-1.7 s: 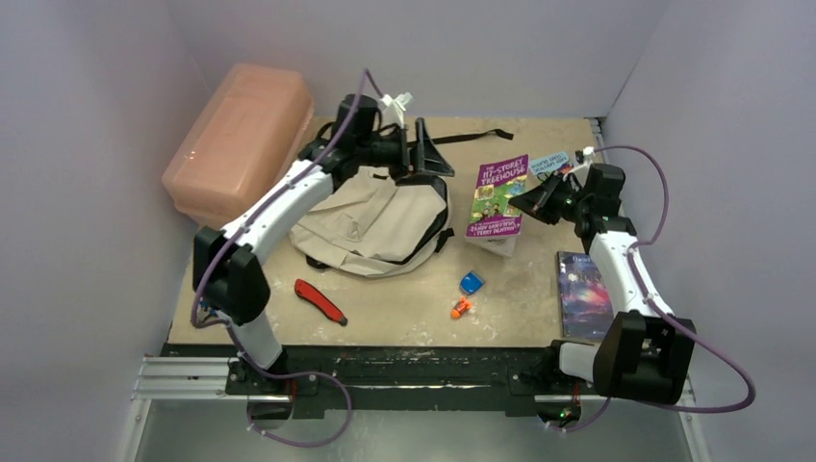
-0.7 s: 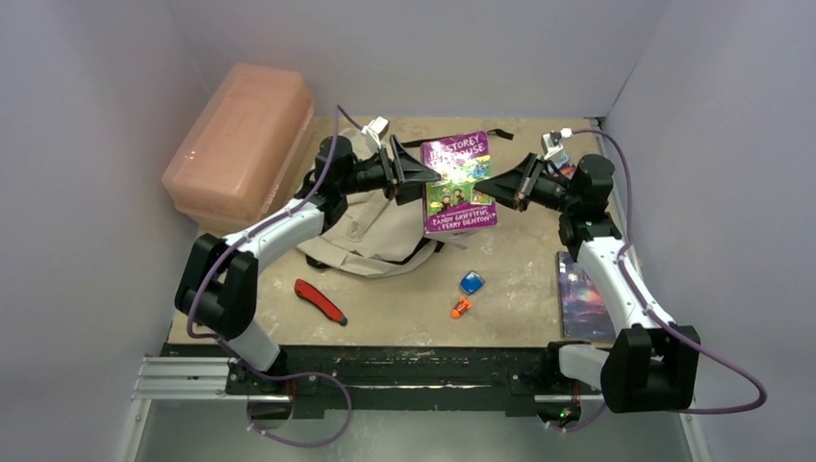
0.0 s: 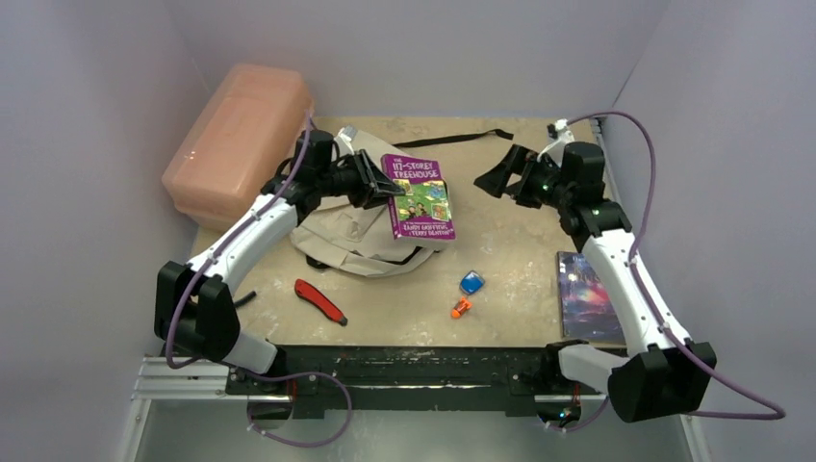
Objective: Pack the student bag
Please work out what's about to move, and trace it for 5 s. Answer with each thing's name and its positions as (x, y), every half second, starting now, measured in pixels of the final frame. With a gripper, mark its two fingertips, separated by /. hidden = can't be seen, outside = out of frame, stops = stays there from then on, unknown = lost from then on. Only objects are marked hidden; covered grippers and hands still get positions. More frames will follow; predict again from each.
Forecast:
purple paperback book: (418, 198) (405, 203) (398, 205) (416, 199) (479, 176) (528, 194) (519, 210) (479, 213) (452, 216) (431, 220) (427, 210)
robot's left gripper: (401, 196)/(404, 192) (384, 209)/(388, 204) (380, 208)/(384, 202) (381, 206)/(384, 201) (363, 226)/(385, 211) (405, 231)/(436, 243) (414, 220)/(429, 230) (397, 190)/(397, 190) (388, 185)/(388, 185) (394, 189)/(394, 189) (410, 200)/(410, 200)
robot's right gripper: (476, 180)/(502, 188) (381, 255)/(408, 220) (386, 245)/(411, 220) (401, 233)/(404, 231) (461, 209)/(469, 206) (544, 210)/(551, 213) (523, 219)/(530, 221) (483, 223)/(488, 226) (477, 207)/(482, 209) (455, 222)/(458, 224) (441, 207)/(442, 212)

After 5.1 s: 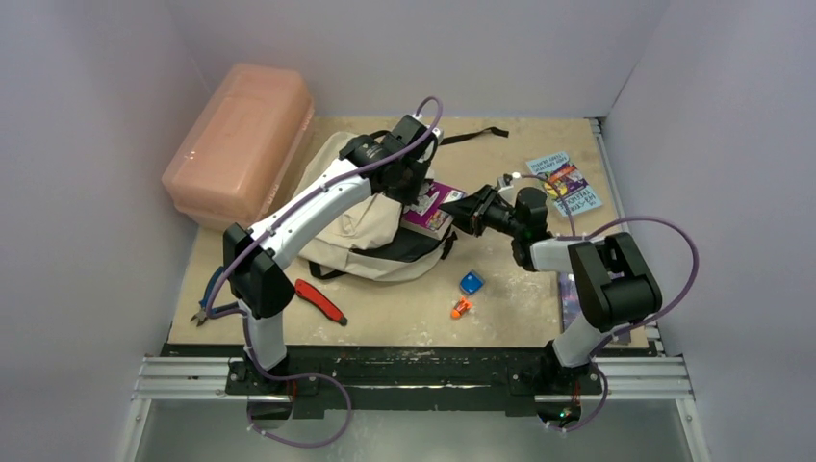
purple paperback book: (427, 208) (409, 211) hidden hidden hidden hidden hidden hidden hidden hidden hidden
robot's left gripper: (413, 201)/(413, 201) (419, 202)/(419, 202) (417, 201)/(417, 201) (416, 200)/(416, 200) (414, 199)/(414, 199) (414, 199)/(414, 199) (416, 201)/(416, 201) (416, 203)/(416, 203) (425, 225)/(437, 228) (423, 240)/(452, 243) (414, 236)/(441, 246)
robot's right gripper: (440, 207)/(440, 212) (406, 214)/(407, 218) (390, 202)/(391, 206) (389, 205)/(400, 218) (392, 209)/(416, 222) (400, 222)/(418, 232) (392, 219)/(396, 221) (433, 215)/(448, 221) (524, 204)/(548, 226) (547, 134)/(571, 158) (567, 137)/(586, 161)

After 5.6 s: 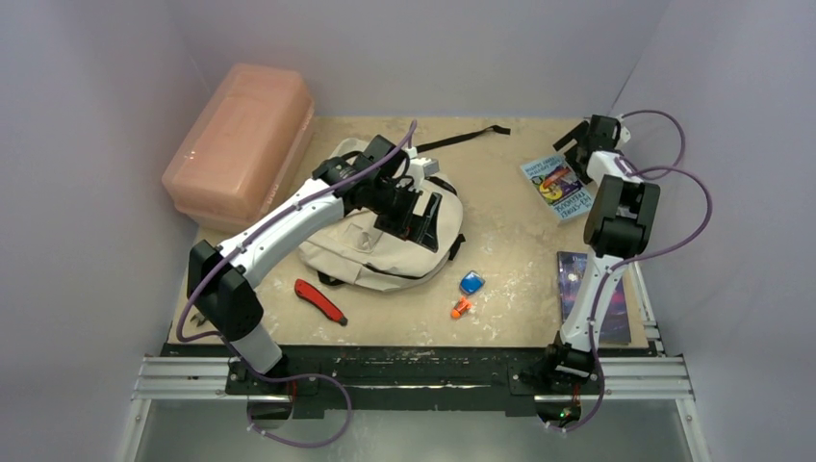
light blue paperback book: (558, 186) (532, 199) (494, 210) (493, 211) (495, 211) (500, 212) (505, 213) (509, 213) (510, 214) (502, 211) (496, 209)
robot's left gripper: (410, 239)/(437, 248) (408, 239)/(435, 249) (426, 232)/(453, 233) (469, 201)/(492, 202) (469, 200)/(489, 197) (472, 212)/(487, 207) (485, 214)/(492, 211) (490, 210)/(494, 209) (490, 212)/(492, 212) (488, 198)/(489, 198) (486, 201)/(487, 201)
robot's right gripper: (561, 148)/(579, 171) (528, 171)/(547, 193) (511, 193)/(535, 211) (507, 215)/(527, 229) (509, 208)/(528, 222) (504, 218)/(520, 230) (502, 219)/(511, 226) (497, 216)/(505, 223) (497, 216)/(511, 227) (516, 211)/(535, 232) (506, 220)/(510, 236)

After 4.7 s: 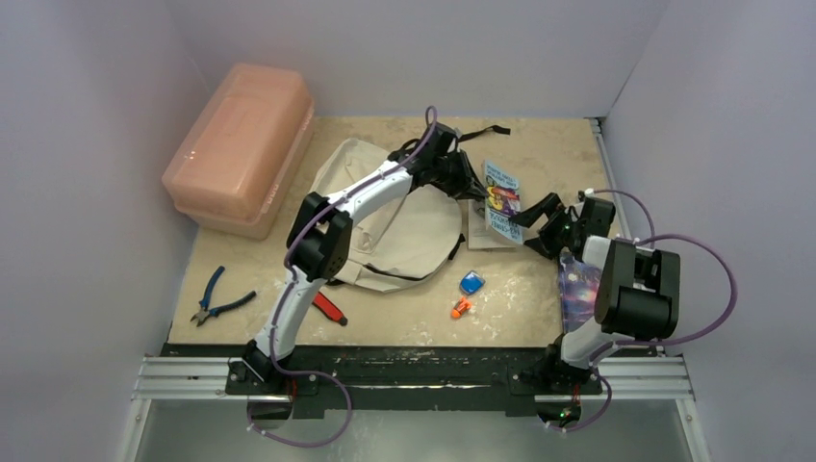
light blue paperback book: (500, 208) (493, 209) (486, 174) (435, 189) (412, 216) (404, 239) (397, 248) (390, 231) (386, 219) (396, 222) (414, 221)
robot's left gripper: (488, 195)/(490, 194) (478, 199)/(479, 198) (448, 201)/(474, 188) (393, 170)/(421, 176) (349, 179)/(380, 206) (368, 216)/(385, 231) (378, 236)/(380, 238) (374, 222)/(377, 223) (361, 206)/(365, 207) (380, 202)/(382, 204) (387, 204)/(387, 207)
robot's right gripper: (511, 218)/(525, 240) (507, 223)/(508, 229) (523, 183)/(525, 185) (448, 189)/(451, 188) (414, 244)/(414, 241) (417, 248)/(415, 245) (427, 239)/(425, 236) (437, 237)/(421, 213) (438, 188)/(461, 150) (438, 178)/(462, 163) (444, 227)/(444, 207)

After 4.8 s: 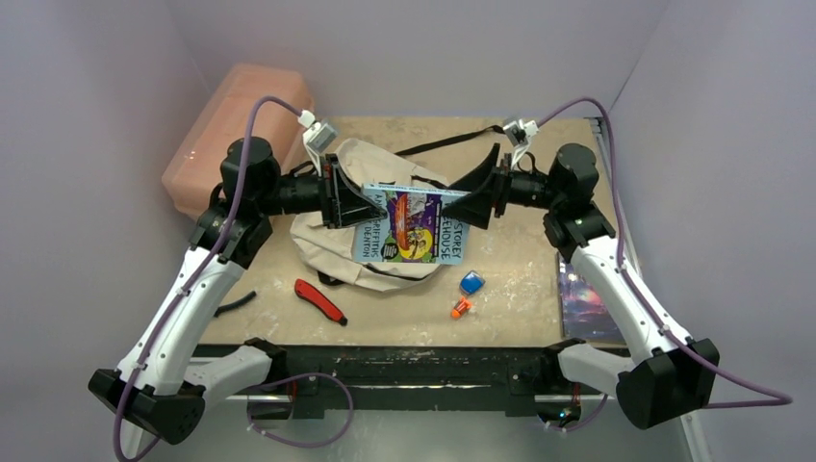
light blue paperback book: (411, 225) (421, 215) (432, 199) (451, 177) (511, 189) (522, 197) (515, 202) (494, 208) (450, 218) (423, 222) (408, 225)
robot's left gripper: (385, 208)/(387, 210) (389, 190)/(390, 193) (390, 186)/(391, 190) (340, 196)/(368, 194) (413, 253)/(441, 265) (425, 241)/(451, 258) (432, 250)/(436, 253) (423, 225)/(423, 225) (404, 209)/(404, 209) stops
robot's right gripper: (443, 208)/(448, 189) (448, 237)/(444, 218) (446, 226)/(444, 223) (459, 192)/(463, 192) (510, 203)/(515, 206) (517, 210)/(522, 213) (510, 214)/(515, 217) (496, 218)/(501, 220) (446, 234)/(449, 237) (430, 229)/(431, 231) (394, 222)/(397, 225)

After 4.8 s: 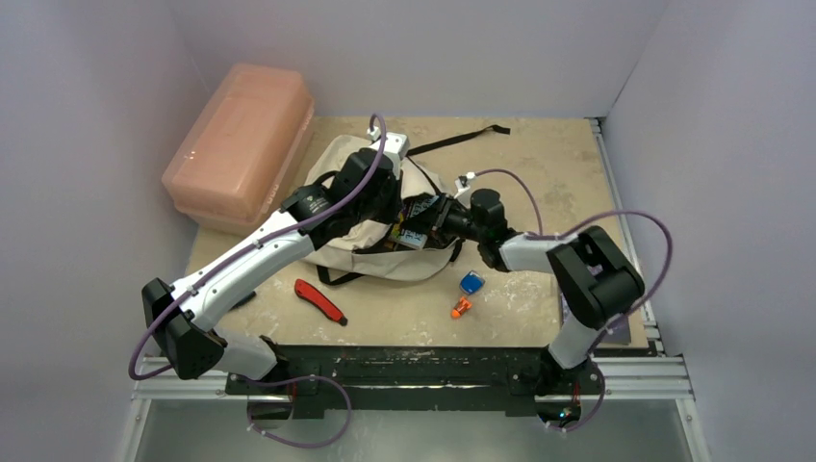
robot's left gripper: (404, 206)/(404, 206) (403, 206)/(403, 206) (405, 209)/(405, 209) (407, 211)/(407, 211) (410, 214)/(410, 214) (410, 214)/(410, 214) (411, 215)/(411, 215) (416, 227)/(426, 230) (407, 242)/(430, 251) (410, 264)/(430, 275) (414, 268)/(432, 279)
robot's right gripper: (403, 225)/(404, 227) (398, 218)/(411, 230) (407, 240)/(423, 248) (389, 224)/(391, 226) (393, 223)/(412, 233) (403, 233)/(411, 236) (400, 227)/(411, 230) (477, 230)/(503, 244) (581, 242)/(596, 275) (640, 297)/(633, 334) (637, 307)/(629, 342)

